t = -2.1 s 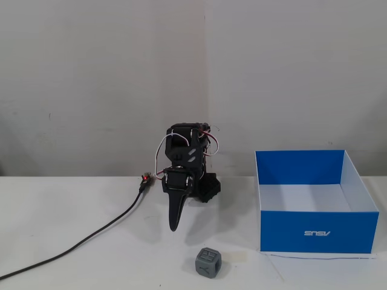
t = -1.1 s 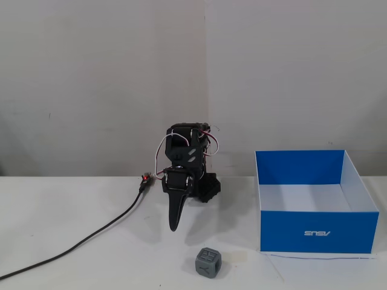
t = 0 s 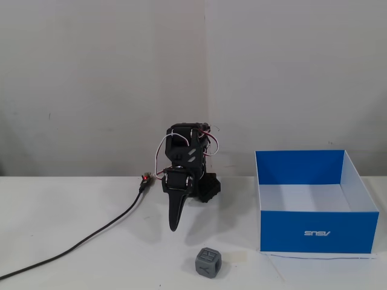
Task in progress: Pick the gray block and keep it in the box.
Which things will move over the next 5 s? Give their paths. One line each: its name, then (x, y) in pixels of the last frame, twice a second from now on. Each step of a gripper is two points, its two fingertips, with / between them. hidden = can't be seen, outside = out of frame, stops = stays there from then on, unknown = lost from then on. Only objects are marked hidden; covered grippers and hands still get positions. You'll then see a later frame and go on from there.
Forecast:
gripper: (177, 232)/(177, 232) (177, 232)/(177, 232) (190, 232)/(190, 232) (193, 232)/(193, 232) (191, 225)/(191, 225) (185, 215)/(185, 215) (181, 217)/(181, 217) (184, 227)/(184, 227) (191, 233)/(191, 233) (199, 238)/(199, 238) (199, 245)/(214, 250)

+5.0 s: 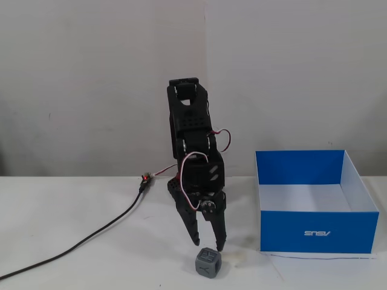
gray block: (208, 263) (208, 263) (208, 263) (208, 263) (210, 259) (215, 250) (250, 214) (291, 175) (301, 193) (287, 201) (280, 197)
gripper: (199, 245)/(214, 250) (196, 252)/(221, 261) (193, 263)/(219, 273) (195, 263)/(219, 273) (196, 266)/(209, 271) (203, 258)/(216, 263) (242, 221)/(257, 224) (289, 180)/(304, 179) (292, 174)/(310, 173) (287, 180)/(294, 179) (231, 199)/(231, 199)

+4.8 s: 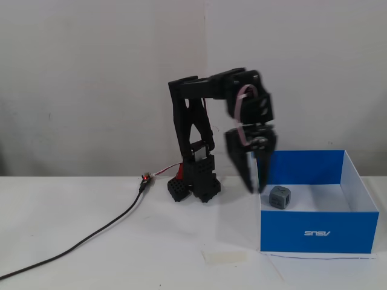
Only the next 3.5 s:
gripper: (256, 192)/(257, 193) (196, 210)/(196, 210) (175, 231)/(175, 231) (172, 243)/(172, 243) (173, 240)/(173, 240) (175, 233)/(175, 233) stops

